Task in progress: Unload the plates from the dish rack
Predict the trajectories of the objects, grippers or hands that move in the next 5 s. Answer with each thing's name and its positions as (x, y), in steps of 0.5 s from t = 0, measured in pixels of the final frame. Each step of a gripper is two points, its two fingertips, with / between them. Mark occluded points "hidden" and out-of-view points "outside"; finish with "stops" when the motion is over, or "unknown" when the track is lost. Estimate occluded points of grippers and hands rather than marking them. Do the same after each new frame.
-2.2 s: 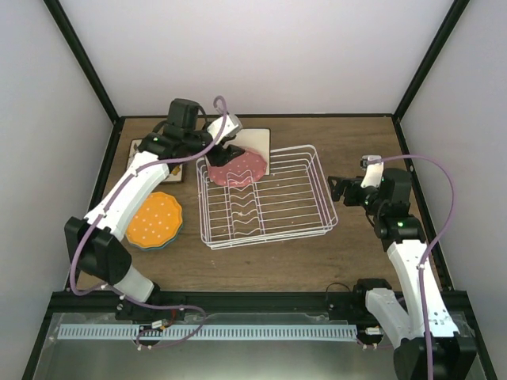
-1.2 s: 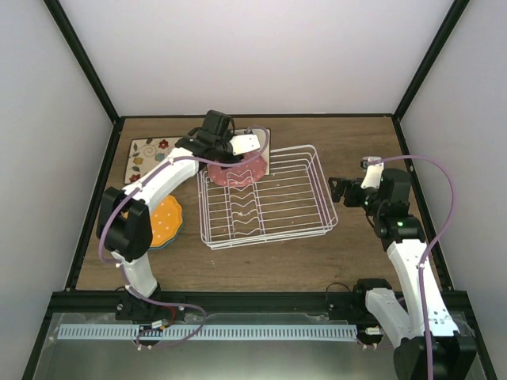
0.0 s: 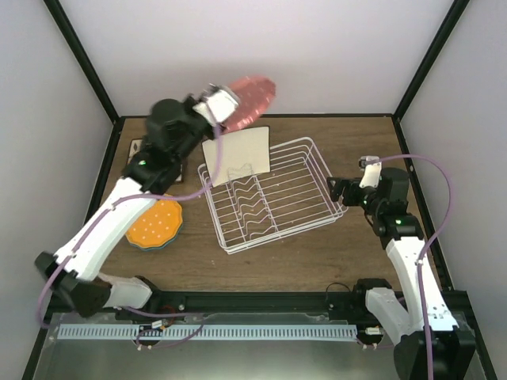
pink polka-dot plate: (246, 104) (119, 121) (147, 197) (148, 209) (149, 214) (151, 217) stops
cream square plate: (238, 155) (238, 155) (238, 155) (238, 155) (238, 155) (238, 155) (238, 155) (238, 155) (238, 155) (240, 154) (244, 144)
robot's left gripper: (220, 88)/(225, 92) (87, 126)/(92, 124) (119, 206)/(122, 203) (121, 216)/(124, 213) (123, 221)/(128, 216) (120, 229)/(135, 211) (114, 224)/(133, 201) (154, 124)/(176, 122) (198, 132)/(210, 146) (218, 144)/(223, 152) (226, 137)/(227, 138)
robot's right gripper: (328, 179)/(355, 180) (321, 178)/(346, 179) (320, 174)/(345, 173) (320, 174)/(345, 173) (321, 174)/(345, 173) (321, 174)/(346, 173) (323, 174)/(348, 173) (324, 173)/(349, 172) (327, 173)/(353, 172) (329, 174)/(356, 175) (331, 174)/(358, 175)

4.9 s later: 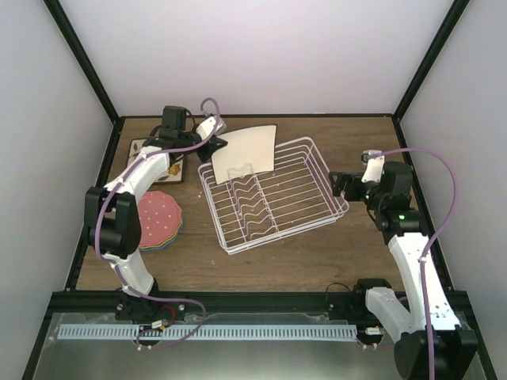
cream square plate: (244, 153) (237, 115) (169, 125) (155, 148) (154, 155) (155, 156) (155, 160) stops
robot's left gripper: (225, 141)/(226, 142) (217, 96)/(218, 97) (120, 103)/(121, 102) (128, 152)/(128, 151) (132, 162)/(132, 161) (134, 169)/(135, 162) (135, 178)/(137, 163) (132, 181)/(134, 164) (133, 183)/(133, 164) (136, 193)/(136, 174) (132, 187)/(133, 167)

